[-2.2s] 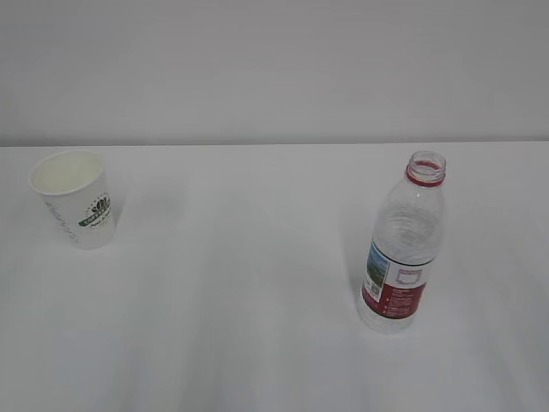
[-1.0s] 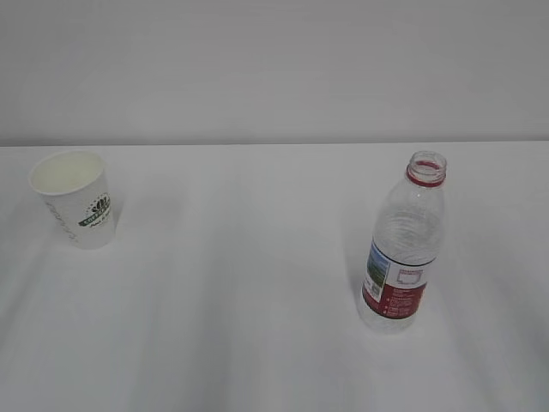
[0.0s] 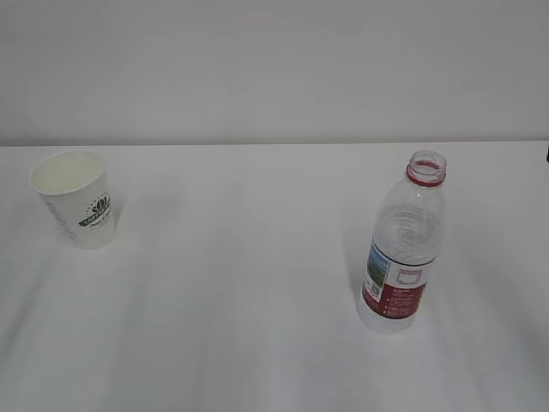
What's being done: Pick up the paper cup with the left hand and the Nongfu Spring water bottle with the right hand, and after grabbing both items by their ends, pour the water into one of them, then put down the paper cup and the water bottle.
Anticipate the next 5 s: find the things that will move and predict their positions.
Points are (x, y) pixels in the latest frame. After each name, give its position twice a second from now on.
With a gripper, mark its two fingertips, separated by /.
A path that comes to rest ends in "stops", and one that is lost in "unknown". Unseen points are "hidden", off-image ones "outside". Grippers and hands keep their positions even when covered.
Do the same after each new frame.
robot's left gripper: outside outside outside outside outside outside outside outside/(7, 182) outside/(26, 185) outside/(38, 197) (7, 196)/(51, 205)
robot's right gripper: outside (547, 172)/outside (539, 202)/outside (537, 202)/outside stops

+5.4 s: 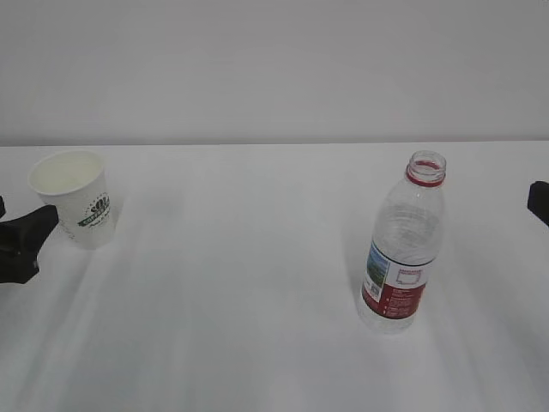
white paper cup with green logo: (75, 198) (75, 198) (75, 198) (75, 198) (75, 198) (80, 194) (84, 192) stops
robot's left gripper: (5, 204)/(49, 211) (12, 218)/(55, 223) (21, 215)/(63, 220) (35, 222)/(81, 227) (49, 215)/(93, 220) (65, 211)/(107, 216) (70, 229)/(115, 232) (73, 217)/(118, 220) (78, 217)/(122, 220) (85, 217)/(128, 222) (83, 210)/(127, 214)

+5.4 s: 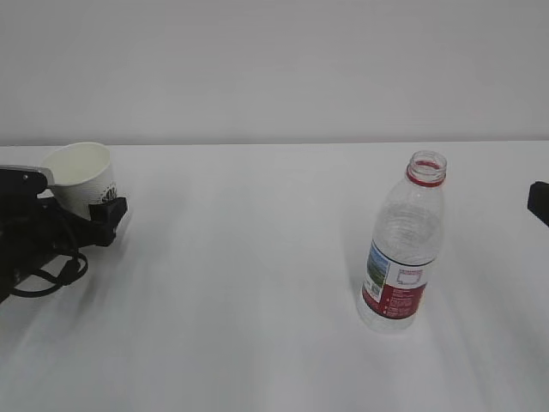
white paper cup with green logo: (82, 189) (87, 188) (92, 187) (104, 176) (120, 168) (126, 165) (129, 161) stops
robot's left gripper: (79, 200)/(123, 203) (81, 196)/(119, 198) (90, 196)/(123, 200) (112, 188)/(143, 196) (128, 177)/(156, 187) (139, 168)/(165, 180) (146, 169)/(171, 184) (146, 164)/(171, 179) stops
robot's right gripper: (534, 202)/outside (534, 202)/outside (534, 202)/outside (534, 202)/outside (539, 202)/outside (547, 200)/outside outside outside outside outside outside

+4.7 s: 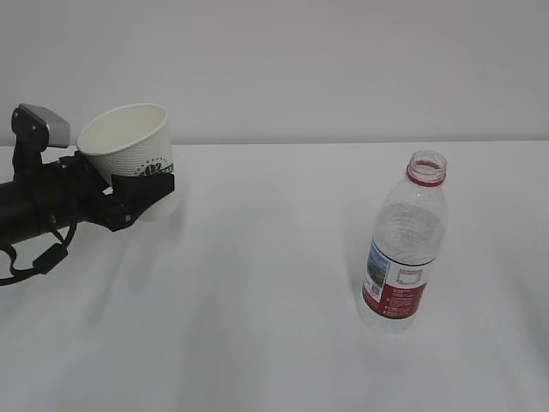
white paper cup with green logo: (130, 160) (130, 160) (130, 160) (130, 160) (137, 168) (138, 169) (138, 169) (138, 169) (141, 173) (145, 179) (156, 192)
robot's left gripper: (146, 164)/(171, 179) (146, 164)/(171, 179) (146, 164)/(171, 179) (146, 164)/(171, 179) (154, 172)/(176, 189) (154, 172)/(177, 190) (154, 172)/(177, 190) (154, 172)/(177, 190) (154, 172)/(177, 189) (162, 181)/(182, 200) (174, 199)/(190, 224)

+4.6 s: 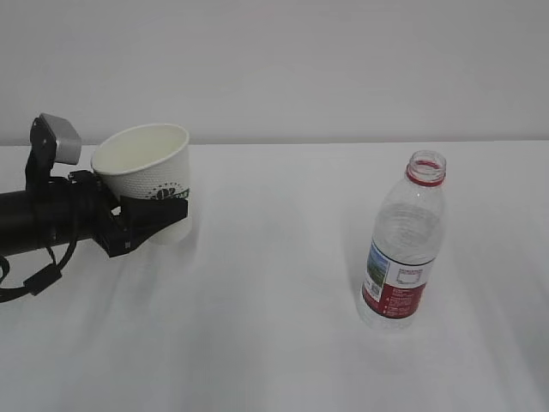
white paper cup with green logo: (147, 181) (160, 197) (172, 212) (197, 224) (204, 226) stops
robot's left gripper: (165, 185)/(184, 205) (176, 199)/(191, 224) (195, 212)/(207, 241) (225, 227)/(236, 260) (225, 225)/(236, 257) stops
robot's right gripper: outside outside outside outside outside (533, 209)/outside (512, 244)/outside (478, 265)/(527, 249) (447, 307)/(489, 282) (435, 320)/(473, 290) (431, 308)/(472, 273)

